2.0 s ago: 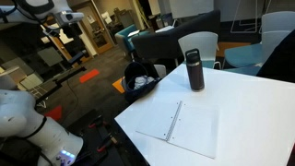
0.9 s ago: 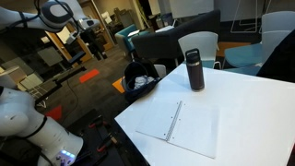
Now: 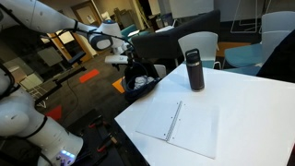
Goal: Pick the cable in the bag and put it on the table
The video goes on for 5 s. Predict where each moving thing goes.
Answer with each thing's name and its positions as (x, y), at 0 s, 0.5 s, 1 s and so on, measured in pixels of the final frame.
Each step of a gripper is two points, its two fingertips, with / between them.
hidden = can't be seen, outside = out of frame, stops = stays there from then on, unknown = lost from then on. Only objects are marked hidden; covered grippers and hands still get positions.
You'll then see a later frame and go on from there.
blue coiled cable: (141, 82) (141, 82) (141, 82) (141, 82) (141, 82) (141, 82) (141, 82) (141, 83) (138, 84) (133, 81) (121, 75)
gripper: (131, 70)/(120, 70) (130, 71)/(118, 71) (130, 76)/(119, 77) (130, 84)/(121, 86) (133, 85)/(124, 88) (134, 87)/(127, 89) (132, 89)/(130, 90) (130, 90)/(129, 90) (124, 86)/(123, 86) (121, 78)/(119, 78) (116, 65)/(115, 64)

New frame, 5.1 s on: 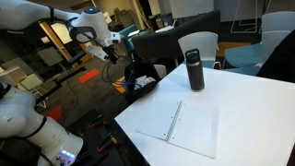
blue coiled cable: (118, 73) (117, 77) (116, 83) (120, 83) (144, 89) (180, 98) (189, 102) (216, 105) (240, 110) (243, 112) (242, 114)
gripper: (116, 64)/(115, 63) (114, 67)/(113, 66) (112, 71)/(111, 70) (118, 71)/(117, 70) (137, 75)/(137, 73) (173, 81)/(173, 79) (183, 86)/(183, 83) (209, 86)/(209, 84) (241, 95)/(241, 93) (239, 94)/(238, 92) (237, 93)/(234, 85)

